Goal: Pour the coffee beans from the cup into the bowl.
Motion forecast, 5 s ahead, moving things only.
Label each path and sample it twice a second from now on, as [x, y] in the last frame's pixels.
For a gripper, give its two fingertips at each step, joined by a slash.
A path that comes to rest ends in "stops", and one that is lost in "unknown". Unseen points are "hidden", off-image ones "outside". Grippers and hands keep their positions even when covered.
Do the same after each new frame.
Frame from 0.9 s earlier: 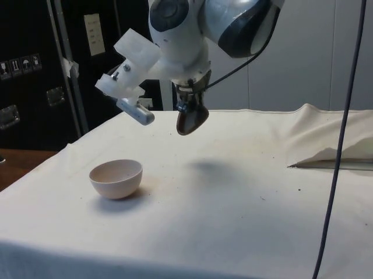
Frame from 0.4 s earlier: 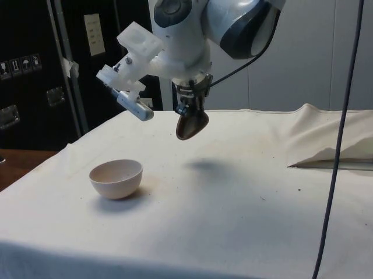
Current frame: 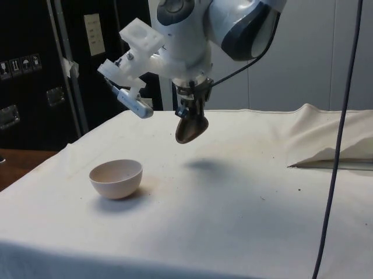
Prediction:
small brown cup: [191, 128] [192, 136] [193, 142] [194, 146] [195, 149] [194, 151] [193, 150] [194, 152] [195, 155] stops
robot gripper: [192, 128]/[195, 125] [195, 134]/[197, 131] [197, 140]/[199, 136] [200, 143]/[202, 140] [202, 146]/[205, 143] [202, 147]/[205, 144] [202, 146]/[204, 142] [201, 146]/[206, 143] [196, 146]/[211, 140] [189, 143]/[215, 131] [185, 130]/[212, 117]

